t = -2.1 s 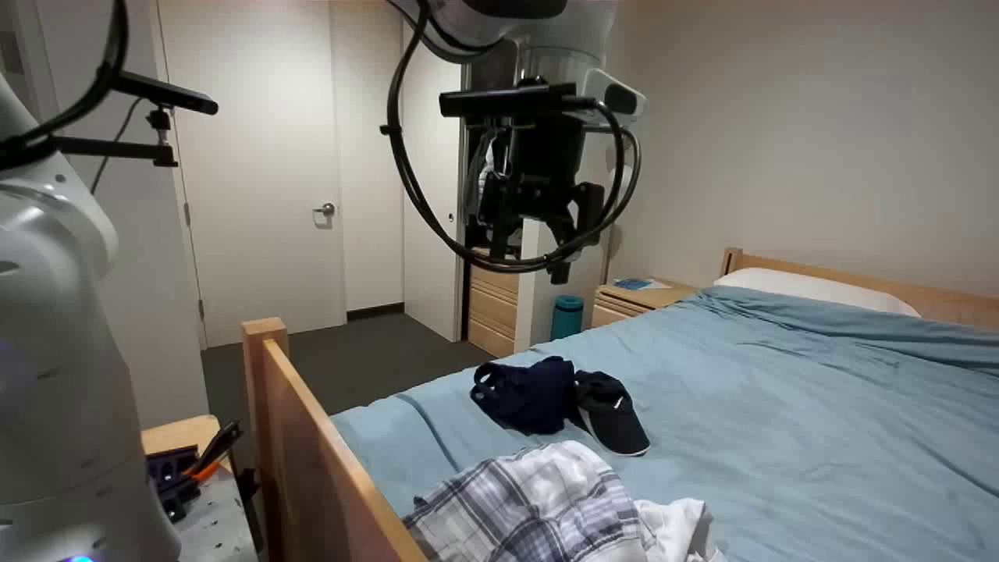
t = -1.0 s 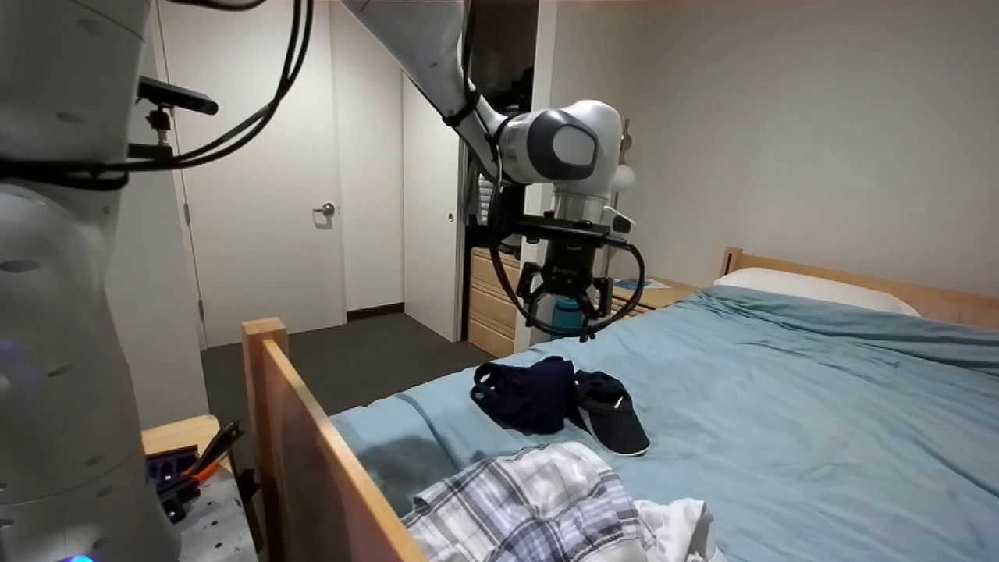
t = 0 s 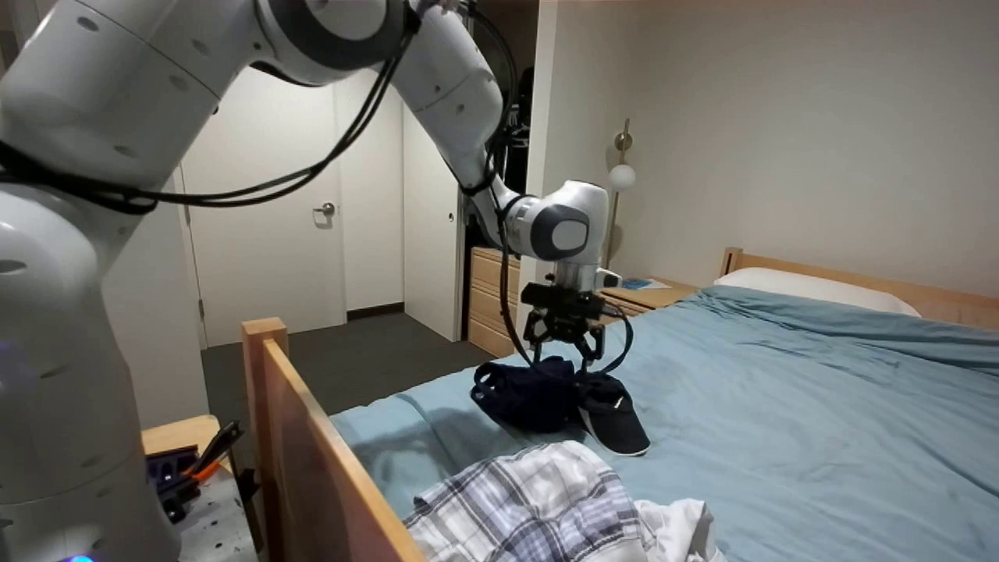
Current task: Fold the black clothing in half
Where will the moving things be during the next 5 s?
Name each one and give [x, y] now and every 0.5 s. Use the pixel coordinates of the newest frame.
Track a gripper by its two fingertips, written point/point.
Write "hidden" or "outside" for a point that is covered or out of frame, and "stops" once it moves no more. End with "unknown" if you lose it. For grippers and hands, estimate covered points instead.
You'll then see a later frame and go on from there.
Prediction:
dark navy garment: [526, 393] [526, 394] [525, 396] [530, 397] [546, 395] [561, 393] [573, 390] [572, 391] [560, 393] [547, 377] [549, 340]
black baseball cap: [609, 412] [609, 412] [609, 412] [612, 413] [616, 414] [620, 415] [638, 413] [679, 444] [723, 504] stops
gripper: [581, 375]/[538, 363] [572, 379]/[539, 359] [546, 398]/[517, 371] [559, 411]/[528, 391] [562, 409]/[546, 401] [580, 389]/[573, 386] [596, 375]/[591, 372] [581, 372]/[578, 368] [551, 353]/[549, 350] [512, 336]/[509, 333] [501, 312]/[496, 311]

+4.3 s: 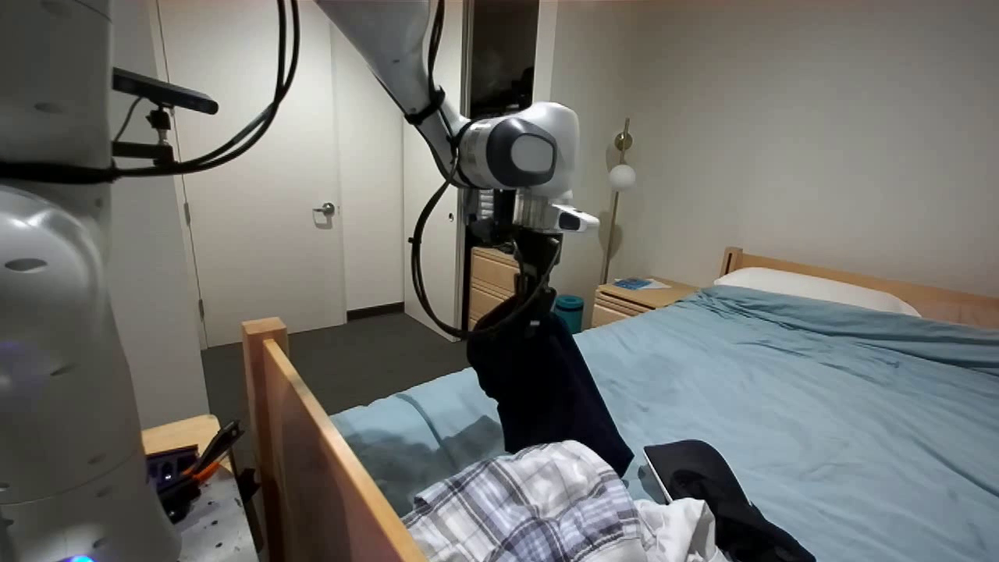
dark navy garment: [546, 389] [549, 352] [551, 316] [552, 283] [549, 274] [549, 308] [573, 362] stops
gripper: [529, 338]/[526, 335] [494, 319]/[490, 318] [537, 285]/[531, 285] [564, 235]/[557, 236] [557, 228]/[551, 230] [565, 276]/[559, 276] [596, 349]/[590, 346] [640, 355]/[633, 353] [609, 340]/[603, 338] [572, 341]/[562, 339] [566, 339]/[541, 337]

